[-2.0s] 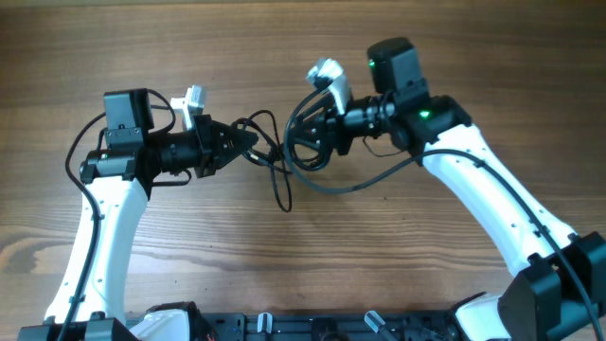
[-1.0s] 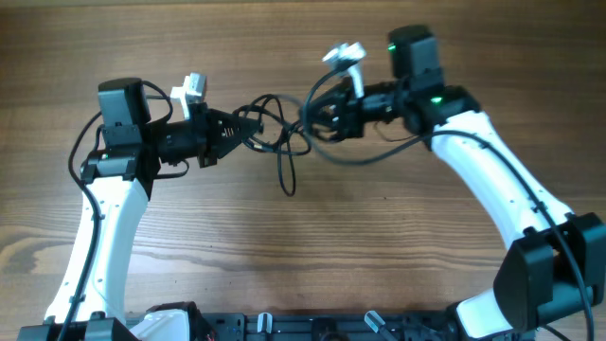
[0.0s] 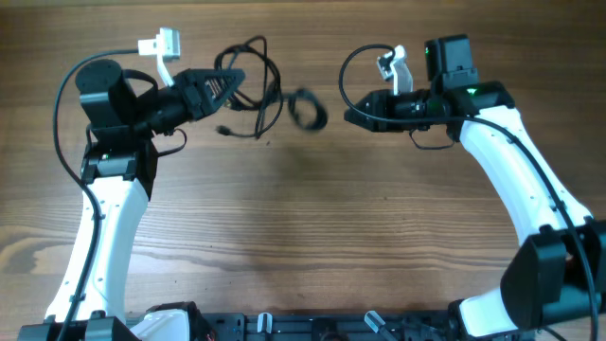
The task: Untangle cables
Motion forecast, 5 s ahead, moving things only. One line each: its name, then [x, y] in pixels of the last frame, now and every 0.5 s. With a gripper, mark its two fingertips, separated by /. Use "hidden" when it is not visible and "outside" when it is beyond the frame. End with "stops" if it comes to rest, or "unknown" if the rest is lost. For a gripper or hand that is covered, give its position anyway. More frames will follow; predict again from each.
thick black cable: [249, 87] [259, 133] [276, 118] [300, 137] [297, 159] [302, 148] [296, 144] [289, 141] [291, 137] [298, 134] [295, 131]
thin black cable with gold plug: [287, 104] [295, 159] [301, 156] [322, 169] [324, 175] [328, 147] [324, 148] [320, 149] [324, 138] [335, 118] [330, 126]
thin black cable: [299, 107] [306, 165] [307, 163] [328, 167] [329, 175] [332, 153] [330, 151] [328, 149] [336, 132] [350, 104] [347, 117]
robot's left gripper: [241, 74]/[241, 74] [256, 113]/[256, 112] [258, 119]/[258, 119] [290, 172]/[291, 172] [262, 205]/[263, 205] [288, 105]/[288, 105] [279, 109]/[280, 109] [274, 132]/[274, 132] [273, 161]/[273, 161] [275, 159]/[275, 159] [283, 138]/[284, 138]
robot's right gripper: [347, 116]/[357, 117] [285, 130]/[302, 111] [297, 82]/[312, 80] [348, 70]/[356, 74] [382, 30]/[390, 32] [351, 105]/[361, 106] [343, 130]/[352, 126] [330, 132]/[332, 131] [345, 104]/[345, 104] [384, 61]/[384, 61] [344, 113]/[345, 113]

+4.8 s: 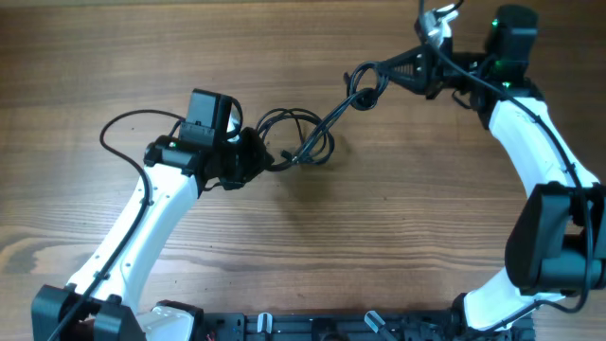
thick black cable: [301, 135] [286, 125] [295, 127] [286, 126] [288, 132] [294, 142] [296, 145] [296, 146] [296, 145] [295, 146] [298, 151]
thin black cable with gold plug: [336, 115] [322, 142] [333, 108] [309, 122] [309, 133] [322, 145] [326, 161] [328, 166] [326, 157] [326, 154] [330, 164]
thin black cable: [353, 99] [337, 142] [347, 93] [317, 117] [324, 127] [348, 137] [346, 164] [344, 173] [347, 158] [353, 150] [349, 165]
robot's left gripper: [269, 160]/[270, 160] [269, 129]/[270, 129] [267, 143]/[268, 143] [264, 126]/[264, 126] [257, 148]/[257, 148] [284, 150]/[284, 150] [272, 155]/[272, 155] [271, 155]/[271, 155] [269, 157]/[269, 157] [265, 161]/[265, 161] [265, 160]/[265, 160]
robot's right gripper: [380, 70]/[380, 70] [323, 133]/[323, 134] [362, 66]/[362, 66] [287, 114]/[287, 114] [337, 46]/[337, 47] [378, 93]/[398, 100] [336, 155]/[347, 154] [326, 170]/[333, 169] [374, 67]/[374, 67] [407, 90]/[422, 105] [320, 151]/[331, 143]

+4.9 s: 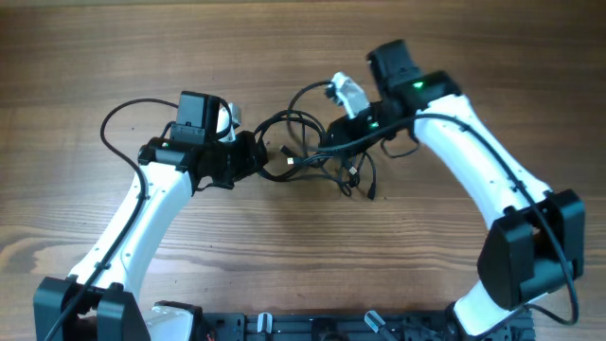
thick black cable: [297, 152] [299, 148] [301, 146] [288, 159] [273, 175] [273, 175] [280, 154] [286, 137] stops
thin black cable with gold plug: [329, 166] [331, 155] [331, 150] [324, 168] [314, 187] [314, 187] [318, 175] [320, 167] [320, 168] [318, 169] [314, 165]
thin black cable: [347, 170] [355, 142] [366, 127] [342, 149] [305, 166] [305, 166] [311, 162] [316, 159] stops
robot's left gripper: [265, 160]/[265, 160] [264, 160]/[265, 160] [266, 157]/[266, 157] [252, 162]/[289, 147] [211, 151]/[249, 126] [160, 157]/[186, 133] [159, 162]/[184, 138] [221, 164]/[246, 148] [280, 178]/[296, 167] [286, 164]/[287, 163] [281, 120]/[281, 120]
robot's right gripper: [323, 147]/[334, 140] [328, 140]/[329, 139] [447, 73]/[447, 73] [428, 93]/[454, 104] [334, 103]/[360, 97] [245, 151]/[262, 149] [250, 110]/[277, 111] [288, 105]/[315, 100] [306, 103]/[339, 95] [302, 109]/[334, 100] [291, 119]/[318, 109]

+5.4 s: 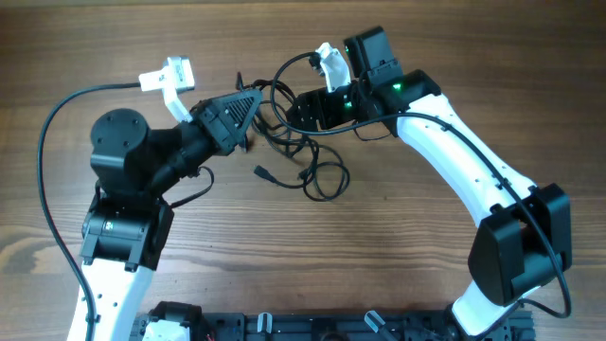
thick black cable: [277, 133] [262, 127] [221, 127] [245, 151] [248, 147] [247, 146] [251, 142] [241, 135] [220, 111] [239, 142] [282, 156]
thin black cable with gold plug: [311, 161] [292, 168] [251, 153] [261, 165] [267, 163] [270, 162] [283, 134] [290, 130] [244, 134] [206, 154] [213, 150]
thin black cable: [314, 161] [300, 176] [267, 158] [276, 141] [274, 138] [280, 138] [352, 112] [385, 117] [354, 117] [422, 88] [578, 43]
robot's left gripper: [257, 93]/[257, 93] [238, 64]/[238, 64] [141, 33]/[140, 32] [198, 120]/[198, 120] [197, 118]/[197, 118] [201, 140]/[201, 140] [177, 160]/[177, 160] [183, 145]/[183, 145] [136, 10]/[136, 10] [212, 82]/[212, 82] [326, 119]/[326, 119]
robot's right gripper: [289, 116]/[316, 107] [288, 122]/[313, 115] [316, 119]/[342, 123] [296, 139]/[316, 128] [275, 173]/[295, 173] [281, 175]/[282, 175] [414, 97]/[414, 97] [423, 106]/[424, 107] [392, 119]/[392, 120] [419, 49]/[420, 49] outside

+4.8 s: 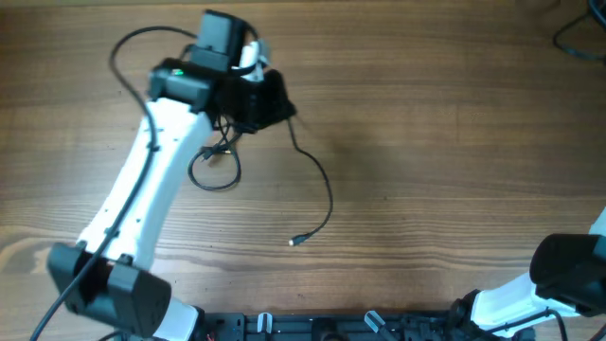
thick black cable: [275, 156] [298, 156] [294, 155] [290, 154] [285, 155] [281, 154] [283, 144] [284, 135] [282, 130] stops
thin black cable with gold plug: [216, 159] [208, 133] [211, 126] [213, 127] [216, 142] [223, 154] [252, 155] [280, 156] [292, 157] stops
thin black cable: [582, 33] [568, 62] [572, 91] [574, 108] stops
robot's left gripper: [294, 110]/[294, 110] [350, 136]/[351, 136] [352, 135]/[352, 135] [314, 128]/[337, 124] [254, 119]/[298, 104] [204, 106]/[244, 104] [232, 112]/[232, 112] [253, 103]/[253, 103] [263, 103]/[263, 103] [267, 100]/[267, 100] [263, 109]/[264, 109]
robot's right gripper: outside outside outside [457, 31]/[490, 53] [407, 52]/[448, 63] [408, 53]/[449, 63] [398, 53]/[436, 61] [285, 95]/[313, 73] [265, 108]/[280, 92] [261, 112]/[266, 106] [256, 107]/[267, 95]

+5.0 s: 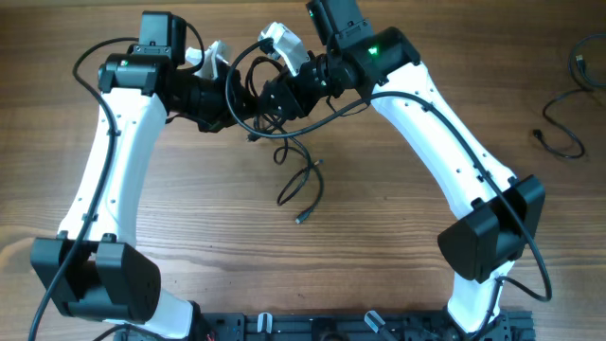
thick black cable: [280, 128] [282, 125] [301, 122] [369, 118] [328, 184] [328, 184] [328, 184] [328, 184] [327, 158] [309, 126] [298, 108]
thin black cable with gold plug: [292, 161] [294, 160] [283, 162] [223, 166] [217, 171] [223, 194] [224, 198] [225, 203] [245, 186] [253, 180] [258, 176]
robot's left gripper: [263, 109]/[264, 109] [269, 108]/[269, 108] [246, 116]/[247, 116] [179, 144]/[179, 144] [165, 149]/[195, 131] [214, 137]/[244, 126] [223, 166]/[234, 160] [229, 162]/[231, 161] [232, 107]/[232, 107] [208, 39]/[208, 38] [205, 50]/[205, 50]
robot's right gripper: [256, 107]/[267, 95] [253, 83]/[263, 77] [290, 56]/[290, 55] outside [476, 7]/[485, 10] [444, 21]/[458, 25] [443, 24]/[458, 28] [443, 25]/[458, 30] [410, 28]/[425, 30] [363, 50]/[376, 47] [314, 121]/[323, 95]

